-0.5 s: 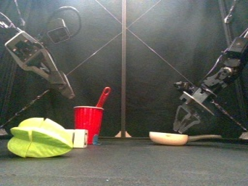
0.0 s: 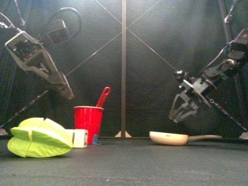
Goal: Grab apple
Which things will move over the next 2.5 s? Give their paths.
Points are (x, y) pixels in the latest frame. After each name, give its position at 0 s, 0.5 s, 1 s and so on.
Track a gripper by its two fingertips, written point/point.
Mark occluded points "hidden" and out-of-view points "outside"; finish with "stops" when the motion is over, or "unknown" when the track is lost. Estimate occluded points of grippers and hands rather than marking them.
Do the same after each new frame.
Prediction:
right gripper: (170, 118)/(176, 122) (192, 86)/(195, 88) outside outside outside outside

